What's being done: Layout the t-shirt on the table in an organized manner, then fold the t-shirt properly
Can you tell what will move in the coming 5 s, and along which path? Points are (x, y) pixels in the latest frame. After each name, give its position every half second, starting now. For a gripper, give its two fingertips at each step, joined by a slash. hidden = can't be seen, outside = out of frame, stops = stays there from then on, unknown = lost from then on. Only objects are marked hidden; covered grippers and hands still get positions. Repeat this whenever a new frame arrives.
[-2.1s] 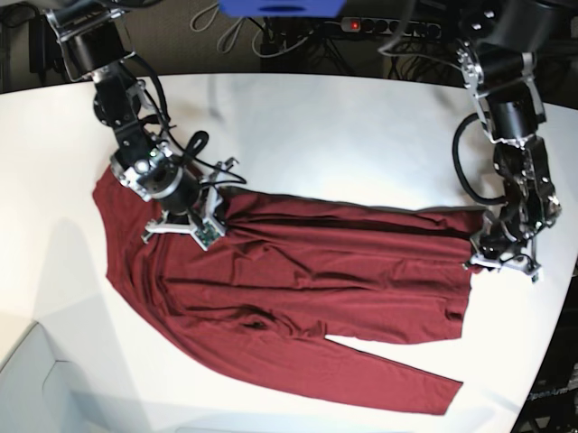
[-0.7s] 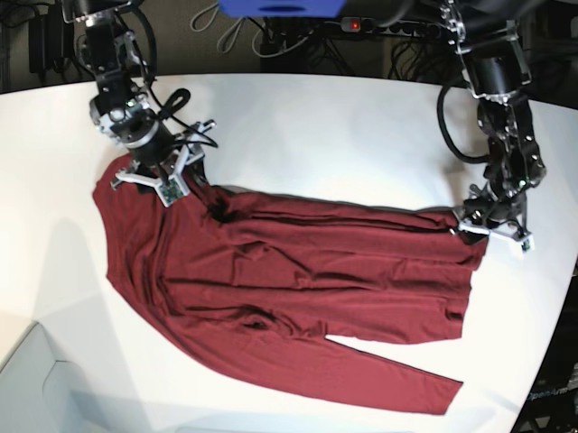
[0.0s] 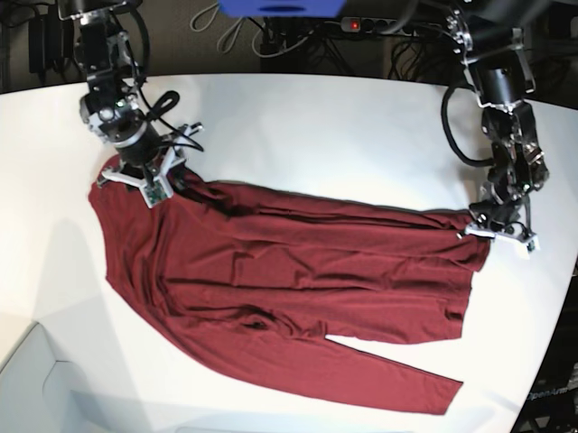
dark red long-sleeved shirt: (284, 282) (284, 280) (287, 282) (290, 285) (292, 283) (291, 283) (290, 282) (291, 282) (290, 282) (289, 277) (288, 270)
robot's left gripper: (480, 236)/(478, 237) (490, 238)/(489, 239) (492, 241)/(490, 242) (494, 253)/(492, 255) (506, 259)/(504, 261) (508, 267)/(506, 268) (513, 266)/(511, 267) (506, 260)/(504, 261) (505, 256)/(503, 257) (498, 241)/(497, 242) (502, 226)/(500, 227)
robot's right gripper: (184, 190)/(171, 196) (174, 207)/(172, 209) (161, 237)/(159, 239) (178, 231)/(169, 237) (168, 233)/(155, 242) (161, 200)/(149, 209) (148, 211)/(136, 219) (138, 205)/(117, 218) (144, 189)/(119, 201) (145, 184)/(121, 195) (135, 180)/(133, 181)

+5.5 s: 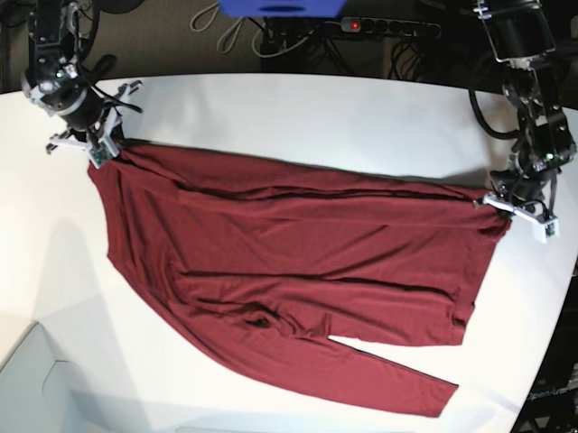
dark red long-sleeved shirt: (286, 264) (297, 233) (298, 229) (300, 226) (303, 224) stops
robot's left gripper: (502, 217)/(500, 218) (522, 180)/(520, 181) (522, 171)/(520, 171) (524, 176)/(522, 177) (534, 162)/(532, 163) (527, 147)/(525, 148) (541, 150)/(522, 159) (571, 170)/(552, 181) (576, 234)/(552, 256) (562, 257)/(535, 282) (532, 281)/(499, 297)
robot's right gripper: (123, 147)/(121, 148) (123, 111)/(121, 112) (124, 100)/(123, 102) (124, 98)/(123, 99) (128, 98)/(126, 100) (141, 100)/(132, 106) (130, 115)/(105, 130) (124, 131)/(99, 146) (150, 233)/(112, 255) (178, 301)/(146, 311) (183, 301)/(154, 302)

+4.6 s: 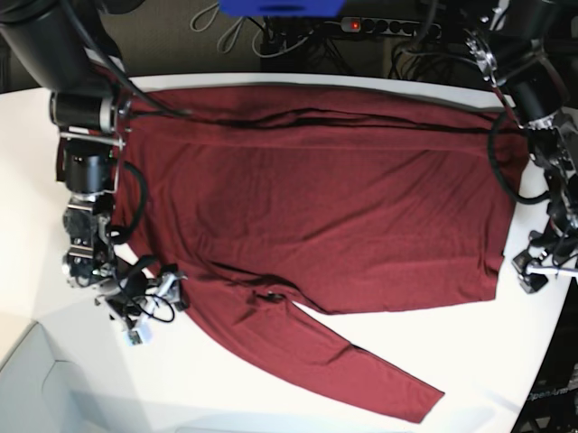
dark red long-sleeved shirt: (303, 222) (303, 222) (303, 222) (303, 222) (303, 222) (301, 221) (299, 219) (298, 197) (299, 190) (300, 185) (303, 182)
robot's left gripper: (555, 268)/(527, 291) (526, 280)/(493, 296) (506, 286)/(472, 297) (504, 279)/(471, 290) (480, 288)/(479, 288) (478, 292)/(477, 293) (479, 301)/(477, 302) (506, 283)/(504, 284) (503, 248)/(502, 249) (510, 250)/(509, 250) (517, 250)/(516, 250)
robot's right gripper: (184, 307)/(154, 314) (183, 299)/(154, 299) (168, 289)/(164, 289) (167, 289)/(166, 289) (167, 290)/(165, 290) (156, 302)/(155, 303) (154, 287)/(152, 287) (155, 240)/(153, 241) (155, 201)/(153, 202) (170, 180)/(168, 181) (176, 165)/(175, 166)

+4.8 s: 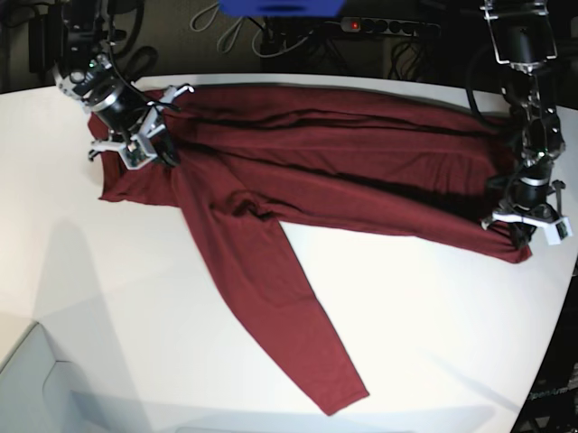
dark red long-sleeved shirt: (303, 182) (304, 181) (305, 178) (301, 176) (301, 176) (301, 177) (301, 176) (301, 176) (301, 176) (301, 174) (304, 169)
robot's left gripper: (517, 250)/(516, 250) (519, 248)/(518, 248) (532, 225)/(531, 226) (520, 185)/(519, 186) (516, 191)/(504, 198) (518, 190)/(500, 200) (516, 187)/(496, 197) stops
robot's right gripper: (177, 166)/(175, 167) (175, 165)/(173, 166) (176, 167)/(174, 169) (175, 170)/(173, 171) (169, 162)/(154, 171) (164, 207)/(131, 224) (223, 298)/(194, 309) (241, 297)/(214, 301) (242, 298)/(220, 298) (237, 292)/(236, 292) (289, 281)/(288, 282)

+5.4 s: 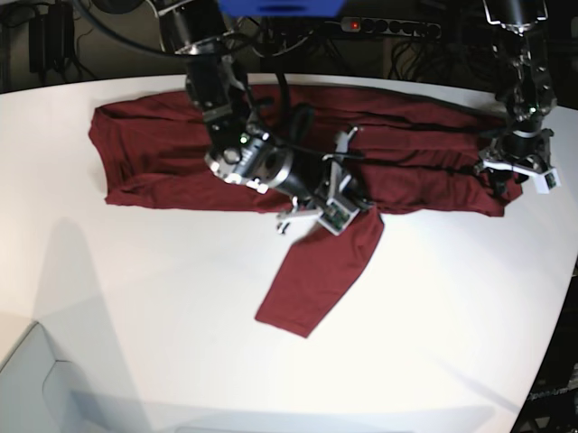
dark red long-sleeved shirt: (305, 164) (308, 159) (308, 158) (308, 158) (308, 158) (308, 158) (308, 158) (308, 158) (309, 156) stops
robot's left gripper: (515, 185)/(495, 195) (515, 186)/(495, 195) (517, 184)/(492, 196) (528, 212)/(487, 228) (496, 269)/(448, 278) (314, 287)/(266, 263) (292, 277)/(249, 250) (274, 263)/(271, 261) (327, 286)/(325, 286) (432, 279)/(430, 279) (513, 232)/(512, 233)
robot's right gripper: (369, 202)/(368, 204) (409, 139)/(408, 140) (409, 117)/(397, 139) (365, 155)/(342, 181) (273, 180)/(245, 199) (173, 202)/(143, 210) (150, 199)/(120, 205) (149, 198)/(118, 204) (149, 197)/(119, 203) (153, 194)/(123, 200) (167, 193)/(137, 199)

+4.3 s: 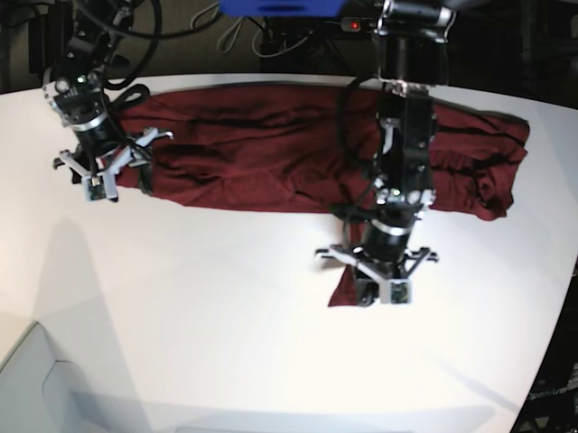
robot's left gripper: (364, 303)/(363, 303) (487, 249)/(485, 250) (517, 210)/(516, 211) (522, 167)/(520, 168) (518, 159)/(515, 160) (539, 172)/(514, 179) (532, 178)/(490, 185) (531, 178)/(487, 184) (522, 179)/(479, 183) (514, 181)/(474, 186) (505, 183)/(492, 186)
robot's right gripper: (151, 194)/(121, 200) (164, 195)/(134, 201) (167, 193)/(137, 200) (167, 193)/(137, 200) (177, 194)/(147, 201) (177, 194)/(147, 201) (182, 187)/(153, 193) (182, 190)/(153, 197) (182, 195)/(152, 202) (182, 198)/(153, 204) (182, 200)/(153, 206)

